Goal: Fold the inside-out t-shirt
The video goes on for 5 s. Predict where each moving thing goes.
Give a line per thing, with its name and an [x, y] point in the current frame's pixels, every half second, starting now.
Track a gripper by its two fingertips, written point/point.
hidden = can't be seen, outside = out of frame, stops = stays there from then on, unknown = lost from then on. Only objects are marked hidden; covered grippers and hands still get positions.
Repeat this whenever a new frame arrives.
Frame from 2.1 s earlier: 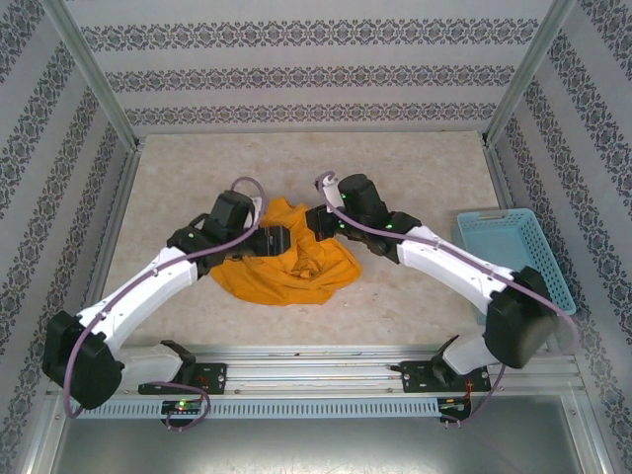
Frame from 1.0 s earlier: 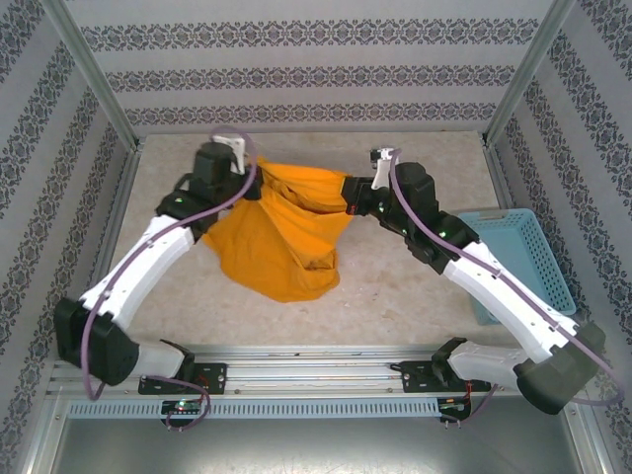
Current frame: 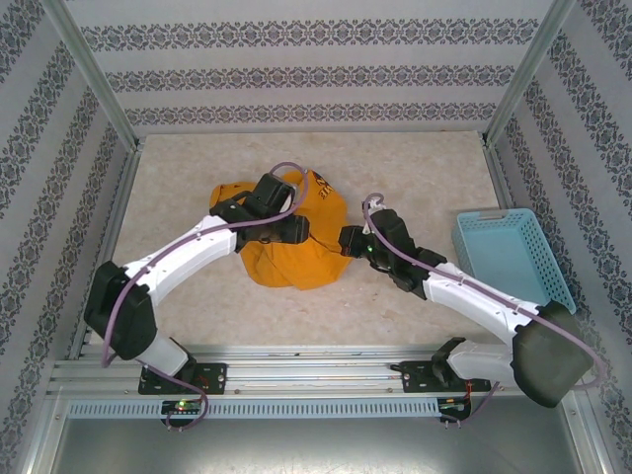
robot's left gripper: [287, 229]/[303, 231] [293, 232]/[307, 233] [298, 233]/[311, 235] [300, 229]/[314, 230] [307, 226]/[317, 226] [306, 230]/[313, 231] [307, 228]/[307, 228] [301, 233]/[301, 233] [290, 234]/[294, 234] [283, 248]/[296, 250] [297, 239]/[297, 239]
robot's right gripper: [341, 233]/[342, 233] [342, 227]/[343, 227] [356, 236]/[356, 236] [356, 239]/[356, 239] [358, 238]/[359, 238] [358, 240]/[358, 240] [369, 241]/[369, 242] [365, 247]/[365, 247] [355, 241]/[355, 241] stops

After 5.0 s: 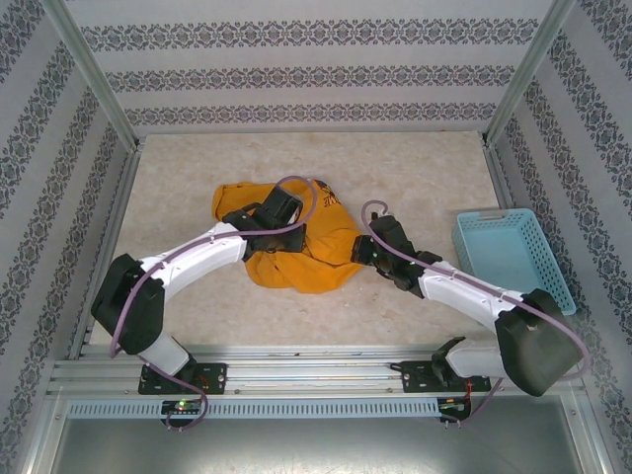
robot's left gripper: [297, 239]/[297, 239] [255, 209]/[256, 209] [244, 235]/[244, 235] [242, 259]/[255, 255] [273, 250]/[288, 250] [280, 238]/[282, 238] [287, 220]/[287, 220] [285, 218]/[297, 218] [284, 237]/[297, 239] [288, 245]/[296, 247] [286, 241]/[286, 241]
robot's right gripper: [357, 243]/[358, 243] [381, 228]/[381, 228] [383, 231]/[383, 231] [368, 250]/[372, 250] [363, 239]/[374, 240] [322, 242]/[342, 240] [309, 242]/[315, 241] [318, 247]/[319, 247] stops

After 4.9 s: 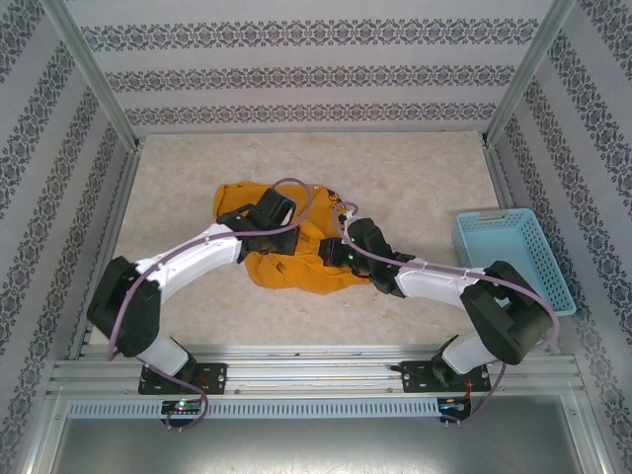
orange t-shirt: [290, 236] [290, 234] [290, 234] [290, 234] [290, 234] [290, 234] [290, 234] [290, 234] [287, 235] [273, 239] [277, 235]
robot's left gripper: [290, 241]/[290, 242] [276, 261]/[276, 261] [277, 255]/[290, 257] [291, 250]/[301, 252] [256, 240]/[269, 241] [290, 254]/[303, 257] [299, 253]/[309, 255] [305, 249]/[306, 249] [279, 251]/[280, 251] [210, 246]/[210, 245] [211, 259]/[211, 259]
robot's right gripper: [319, 246]/[319, 246] [322, 243]/[323, 243] [310, 243]/[310, 243] [313, 247]/[314, 247] [319, 244]/[320, 244] [318, 243]/[318, 243] [316, 243]/[317, 243] [318, 243]/[319, 243] [300, 234]/[304, 234] [339, 227]/[361, 231] [304, 228]/[318, 231]

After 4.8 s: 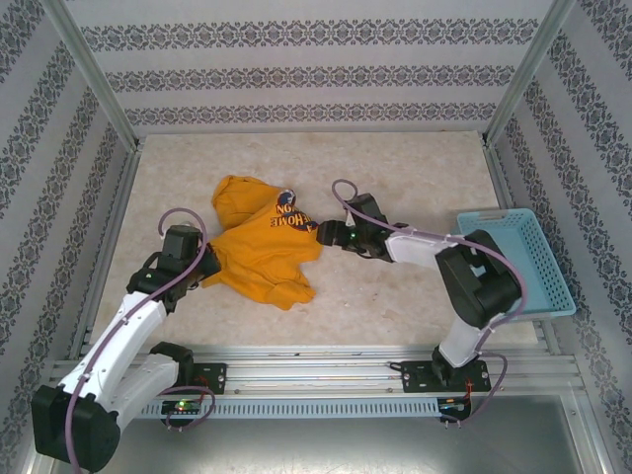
orange t-shirt: [263, 243] [298, 223] [319, 217] [316, 234] [313, 247] [310, 246] stops
robot's left gripper: [209, 258]/[209, 258] [220, 239]/[220, 239] [239, 180]/[239, 180] [224, 242]/[240, 239] [264, 251]/[288, 249] [290, 257]/[304, 255] [286, 244]/[286, 244] [237, 231]/[237, 231] [272, 258]/[272, 258] stops
robot's right gripper: [320, 235]/[340, 240] [321, 225]/[322, 225] [374, 167]/[374, 167] [295, 221]/[313, 218] [337, 227]/[361, 228] [335, 252]/[358, 253] [362, 236]/[363, 236] [369, 224]/[370, 224] [327, 233]/[346, 227] [313, 241]/[327, 238] [308, 212]/[321, 210]

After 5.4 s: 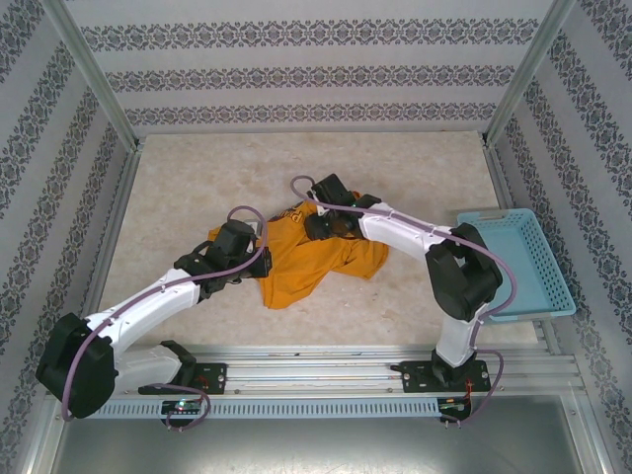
robot's left gripper: [268, 259]/[269, 259] [269, 258]/[269, 258] [269, 258]/[269, 258] [253, 245]/[254, 245] [259, 237]/[279, 239] [301, 234]/[316, 237] [300, 250]/[306, 252] [308, 248]/[308, 248] [314, 251]/[314, 251] [289, 270]/[301, 273] [290, 241]/[302, 239]
robot's right gripper: [312, 228]/[325, 225] [320, 222]/[335, 218] [325, 215]/[326, 215] [322, 218]/[322, 218] [316, 213]/[317, 212] [306, 214]/[307, 214] [323, 203]/[324, 203] [327, 206]/[340, 207] [319, 236]/[333, 237] [308, 239]/[321, 239] [309, 236]/[323, 238]

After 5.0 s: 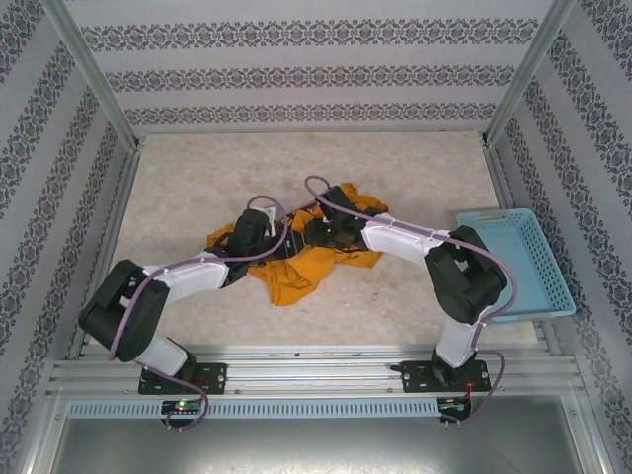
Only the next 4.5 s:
robot's left gripper: [290, 241]/[302, 239] [295, 243]/[295, 243] [299, 233]/[299, 233] [299, 232]/[299, 232] [298, 231]/[298, 231] [292, 227]/[292, 227] [292, 240]/[306, 244] [300, 246]/[303, 246] [290, 224]/[290, 224] [306, 238]/[317, 242]
robot's right gripper: [309, 236]/[323, 238] [321, 244]/[321, 244] [326, 239]/[338, 239] [308, 236]/[318, 232] [296, 247]/[301, 244] [317, 235]/[317, 235] [320, 207]/[320, 207] [328, 218]/[328, 218] [345, 224]/[345, 224] [323, 218]/[324, 218]

